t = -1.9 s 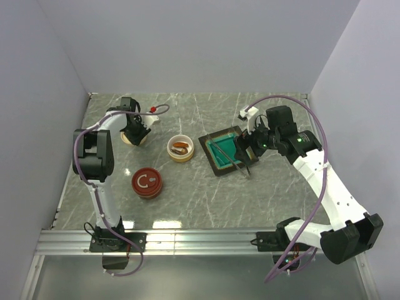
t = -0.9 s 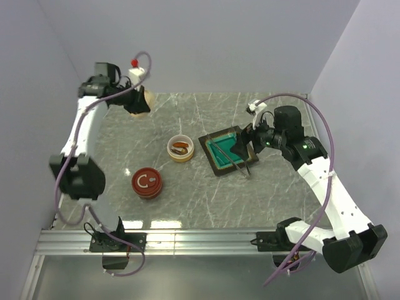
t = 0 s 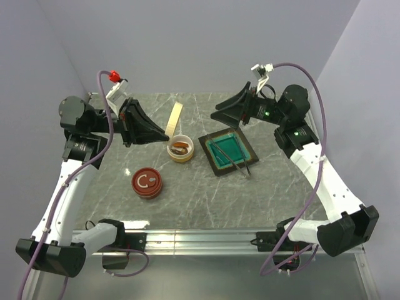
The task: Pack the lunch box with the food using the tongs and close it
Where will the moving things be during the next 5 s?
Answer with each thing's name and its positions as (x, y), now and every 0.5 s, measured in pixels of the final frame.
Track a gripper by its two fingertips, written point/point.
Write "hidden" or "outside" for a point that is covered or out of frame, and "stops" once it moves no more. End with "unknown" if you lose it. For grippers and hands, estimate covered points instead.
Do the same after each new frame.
cream round lid with orange tab: (174, 120) (176, 124) (178, 128) (178, 130) (177, 131) (177, 134) (177, 137) (178, 127) (180, 119) stops
robot's left gripper: (169, 136)/(169, 136) (170, 141)/(170, 141) (172, 143)/(172, 143) (173, 145)/(173, 145) (173, 147)/(173, 147) (173, 149)/(173, 149) (173, 151)/(173, 151) (174, 143)/(174, 143) (174, 135)/(174, 135) stops
robot's right gripper: (211, 115)/(215, 107) (200, 111)/(201, 114) (188, 120)/(188, 129) (187, 121)/(186, 133) (184, 121)/(183, 134) (182, 123)/(181, 136) (182, 128)/(182, 132) (187, 140)/(187, 140) (211, 126)/(215, 122) (200, 140)/(206, 128) (193, 132)/(200, 120)

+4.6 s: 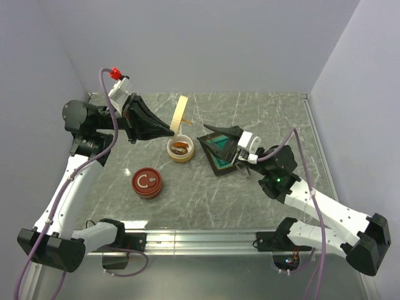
cream round lid with orange tab: (179, 116) (181, 119) (182, 124) (182, 126) (181, 124) (188, 128) (193, 141) (192, 147) (190, 148) stops
robot's left gripper: (174, 131)/(174, 131) (174, 135)/(174, 135) (175, 139)/(175, 139) (175, 141)/(175, 141) (177, 136)/(176, 139) (171, 112)/(178, 124) (176, 133)/(184, 139) (184, 138)/(185, 139) (184, 139)/(184, 139) stops
robot's right gripper: (197, 136)/(203, 125) (189, 133)/(196, 121) (187, 131)/(192, 123) (186, 129)/(188, 125) (186, 126)/(186, 126) (196, 130)/(196, 130) (200, 143)/(200, 143) (196, 146)/(196, 146) (195, 145)/(195, 145) (191, 141)/(192, 139) (188, 143)/(188, 140)

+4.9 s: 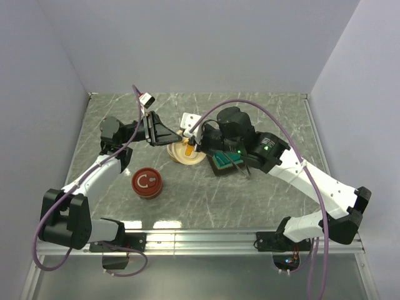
cream round lid with orange tab: (189, 148) (188, 146) (187, 144) (189, 140) (187, 135) (183, 140) (178, 137) (179, 140) (180, 143) stops
robot's left gripper: (183, 139)/(182, 138) (182, 137)/(181, 136) (180, 136)/(179, 135) (177, 134)/(175, 131) (140, 103)/(151, 103) (129, 114)/(144, 114) (128, 116)/(143, 113) (131, 117)/(144, 114) stops
robot's right gripper: (188, 142)/(189, 140) (187, 143)/(188, 139) (186, 141)/(187, 138) (188, 138)/(188, 138) (186, 131)/(186, 131) (181, 136)/(181, 136) (176, 133)/(176, 133) (180, 138)/(180, 138) stops

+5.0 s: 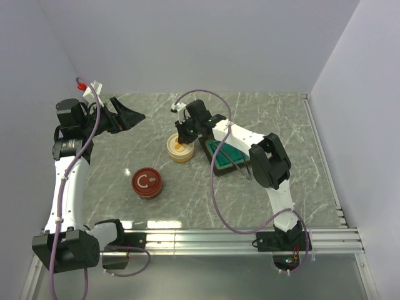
robot's left gripper: (131, 118)/(144, 115) (130, 118)/(143, 115) (130, 119)/(143, 116) (131, 119)/(144, 116) (131, 119)/(144, 116) (132, 120)/(144, 117) (138, 121)/(146, 119) (161, 123)/(165, 121) (174, 130)/(177, 128) (175, 127)/(181, 125) (183, 133)/(187, 131)
robot's right gripper: (180, 141)/(180, 141) (180, 141)/(180, 141) (180, 142)/(181, 141) (179, 143)/(183, 140) (181, 138)/(185, 135) (184, 135)/(188, 132) (187, 134)/(191, 131) (188, 119)/(195, 118) (184, 129)/(189, 130) (190, 124)/(196, 125) (211, 111)/(219, 112)

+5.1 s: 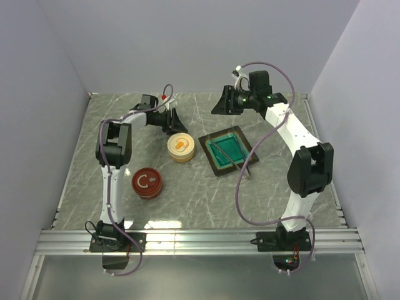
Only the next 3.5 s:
cream round lid with orange tab: (181, 146) (180, 152) (178, 168) (177, 178) stops
round yellow lunch box: (181, 149) (180, 155) (179, 171) (177, 181) stops
robot's left gripper: (184, 134)/(188, 132) (185, 142)/(188, 140) (186, 160)/(188, 158) (184, 168)/(186, 166) (184, 170)/(187, 169) (179, 130)/(188, 134) (153, 111)/(170, 122) (140, 144)/(159, 152)
robot's right gripper: (212, 112)/(219, 113) (215, 115)/(222, 116) (215, 117)/(222, 117) (215, 118)/(222, 117) (215, 118)/(222, 117) (223, 114)/(235, 112) (246, 132)/(264, 127) (250, 166)/(267, 159)

